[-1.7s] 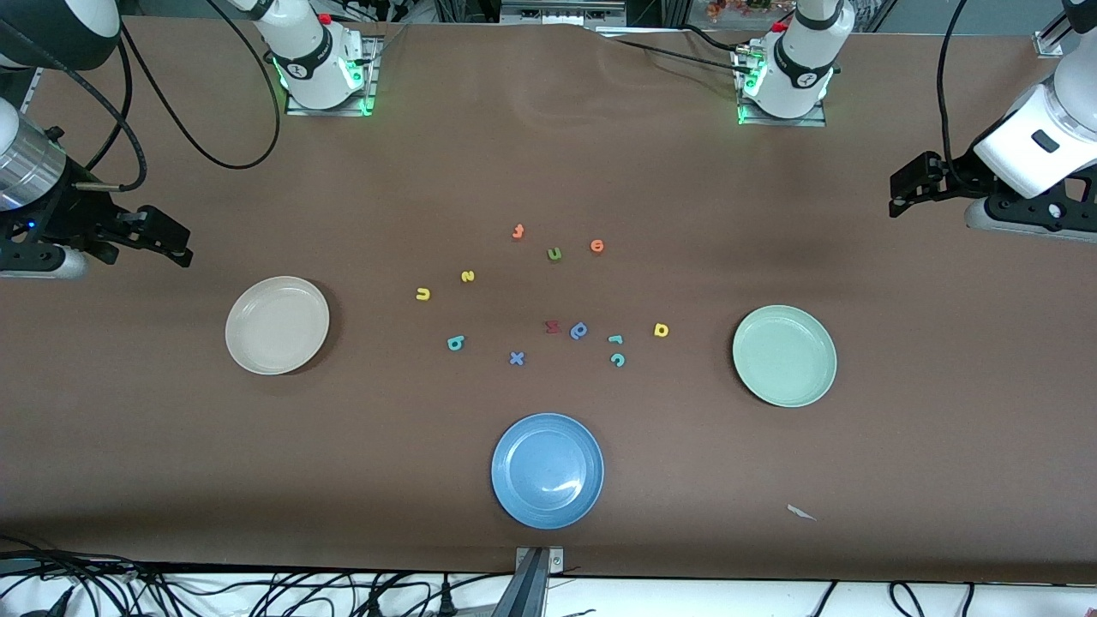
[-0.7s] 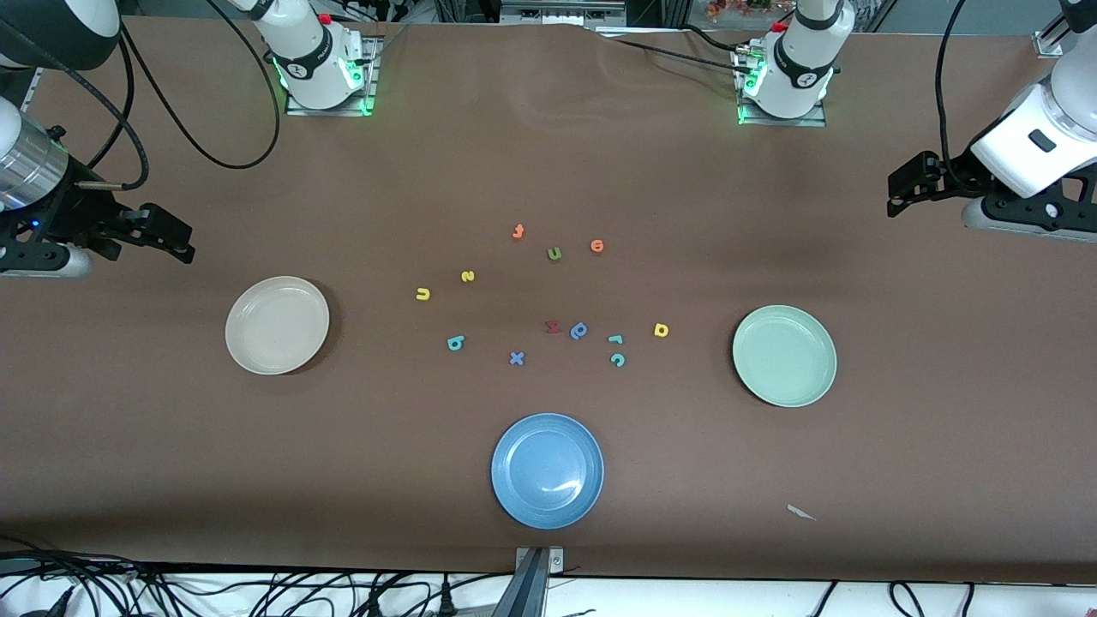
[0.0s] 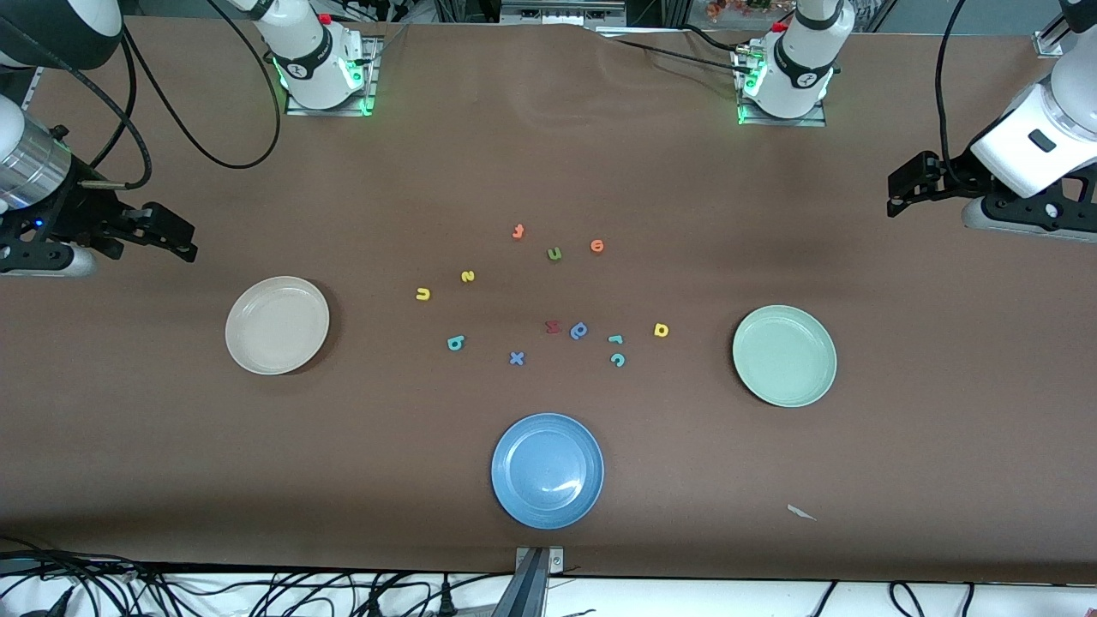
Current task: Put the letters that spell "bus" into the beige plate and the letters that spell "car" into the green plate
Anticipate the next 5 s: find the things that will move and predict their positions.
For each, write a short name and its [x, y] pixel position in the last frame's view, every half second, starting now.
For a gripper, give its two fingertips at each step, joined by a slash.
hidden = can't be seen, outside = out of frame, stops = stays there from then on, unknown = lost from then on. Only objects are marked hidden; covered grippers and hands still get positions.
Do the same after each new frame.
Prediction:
robot's left gripper: [890, 210]/[959, 219] [890, 210]/[959, 219] [890, 211]/[960, 219] [891, 211]/[960, 219] [891, 211]/[960, 219] [891, 211]/[960, 220] [890, 211]/[960, 220] [890, 211]/[959, 220] [890, 212]/[959, 221] [862, 231]/[928, 242] [790, 245]/[851, 263]
robot's right gripper: [125, 255]/[192, 257] [125, 255]/[192, 257] [125, 255]/[192, 257] [125, 255]/[192, 257] [125, 255]/[192, 257] [125, 255]/[192, 257] [123, 255]/[190, 257] [122, 255]/[189, 257] [116, 255]/[183, 258] [124, 256]/[189, 260] [231, 268]/[289, 275]

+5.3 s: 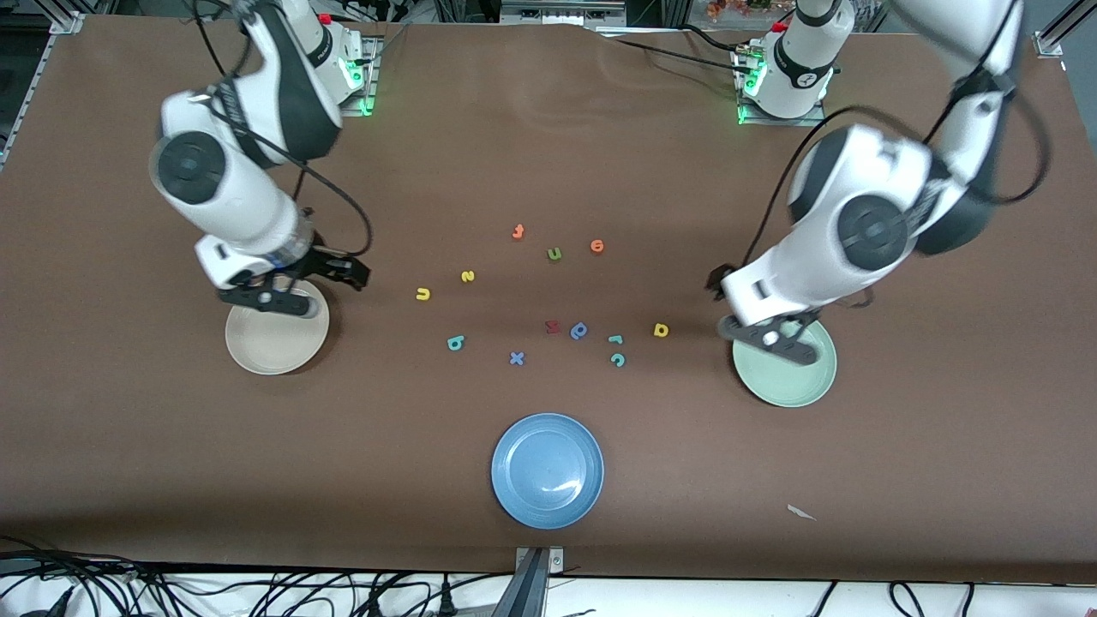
robot's left gripper: [720, 294]/[773, 314] [657, 328]/[693, 345] [648, 329]/[677, 342] [634, 317]/[662, 330] [638, 319]/[665, 332] [644, 322]/[669, 333] [650, 325]/[663, 331] [692, 327]/[706, 333] [760, 337]/[775, 341] [721, 328]/[765, 341] [629, 307]/[676, 319]
robot's right gripper: [305, 277]/[357, 286] [370, 279]/[416, 289] [388, 292]/[431, 299] [397, 292]/[436, 299] [403, 292]/[432, 297] [410, 295]/[432, 298] [416, 295]/[432, 298] [419, 296]/[431, 298] [373, 308]/[387, 308] [257, 324]/[271, 322] [267, 325]/[313, 323]

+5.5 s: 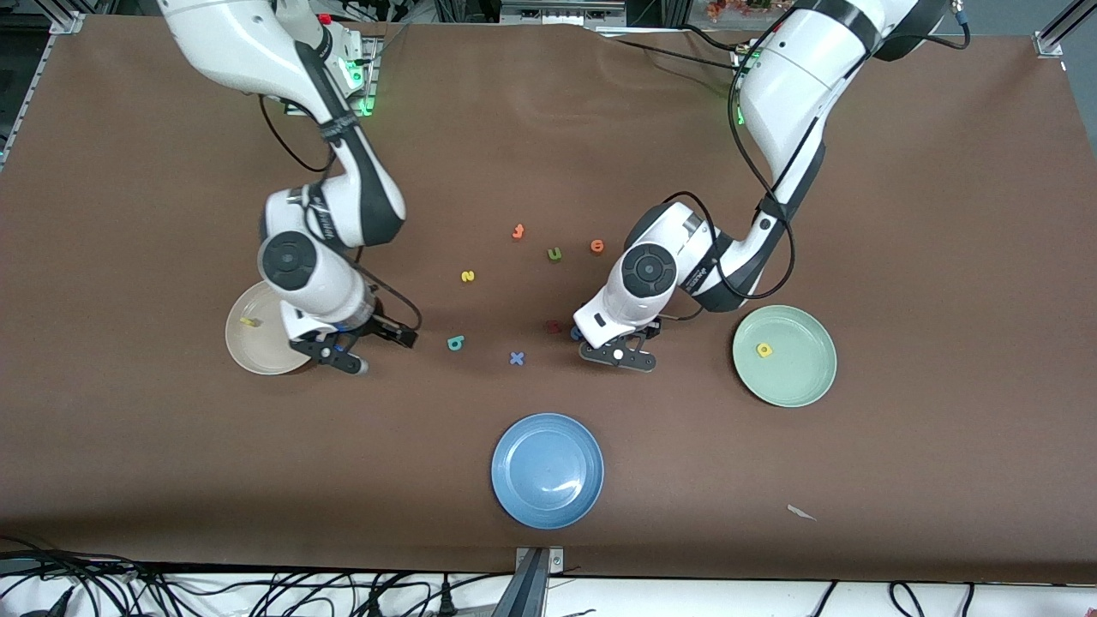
robot's left gripper: [594, 326]/[626, 333] [591, 327]/[622, 334] [596, 330]/[624, 336] [605, 335]/[618, 338] [638, 354]/[653, 356] [731, 365]/[746, 366] [785, 352]/[800, 355] [763, 343]/[804, 354] [646, 338]/[690, 359] [621, 351]/[650, 368] [603, 350]/[631, 367]
robot's right gripper: [364, 325]/[406, 342] [425, 328]/[454, 359] [436, 327]/[460, 361] [439, 326]/[463, 358] [444, 331]/[462, 356] [447, 335]/[461, 354] [451, 338]/[460, 351] [452, 340]/[461, 350] [407, 337]/[421, 341] [323, 322]/[338, 322] [281, 311]/[298, 310]

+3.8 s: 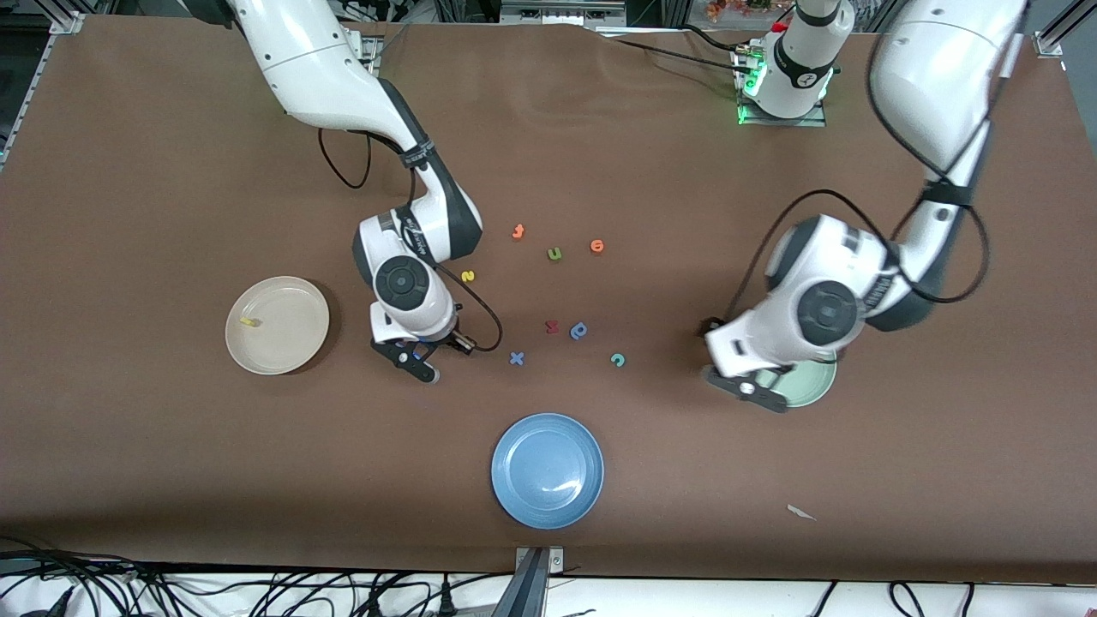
teal letter c: [617, 360] hidden hidden hidden hidden hidden hidden [756, 367] stops
robot's left gripper: [708, 339]/[754, 360] [620, 350]/[654, 368] [617, 349]/[646, 366] [602, 353]/[627, 367] [613, 362]/[625, 369] [712, 380]/[724, 388] [754, 363]/[767, 372] [766, 362]/[809, 388] [822, 305]/[880, 334] [876, 257]/[942, 283] [877, 238]/[946, 254]
robot's right gripper: [443, 337]/[455, 344] [359, 333]/[374, 335] [289, 313]/[304, 313] [291, 306]/[326, 304] [363, 293]/[407, 297] [440, 277]/[482, 283] [444, 279]/[479, 284] [451, 278]/[479, 283] [459, 278]/[481, 282] stops

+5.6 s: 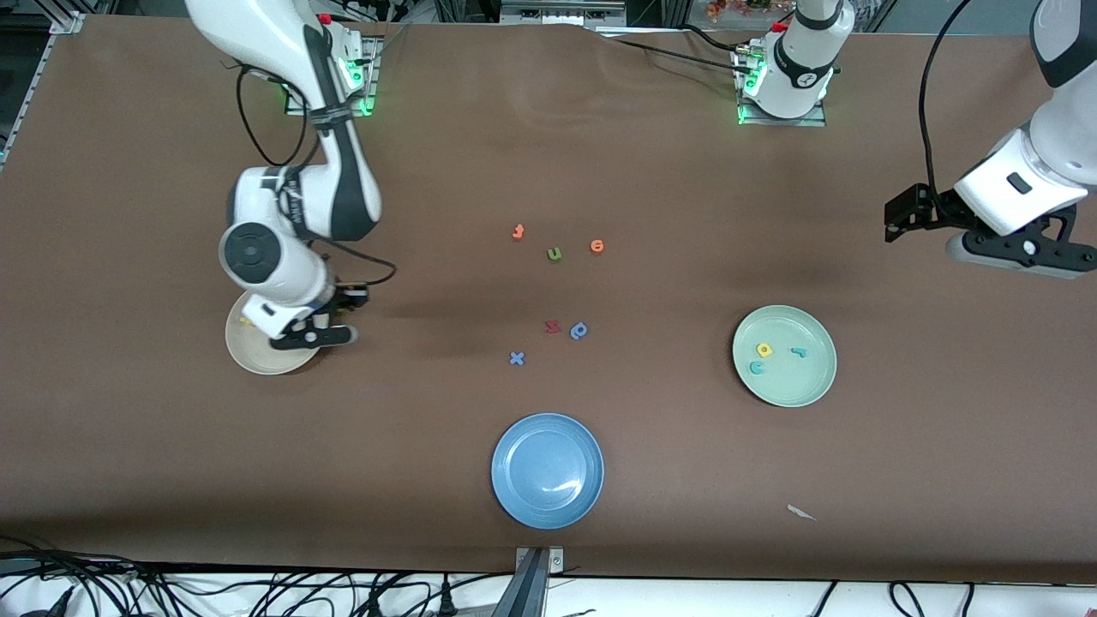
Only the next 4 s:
robot's left gripper: [887, 234]/[955, 245] [878, 221]/[946, 232] [880, 209]/[944, 220] [878, 203]/[944, 215] stops
robot's right gripper: [333, 308]/[347, 307] [264, 323]/[281, 320] [292, 326]/[338, 322] [315, 312]/[364, 314] [238, 301]/[292, 300] [171, 263]/[232, 260] [120, 233]/[190, 230] [103, 229]/[173, 228] [103, 234]/[172, 234]

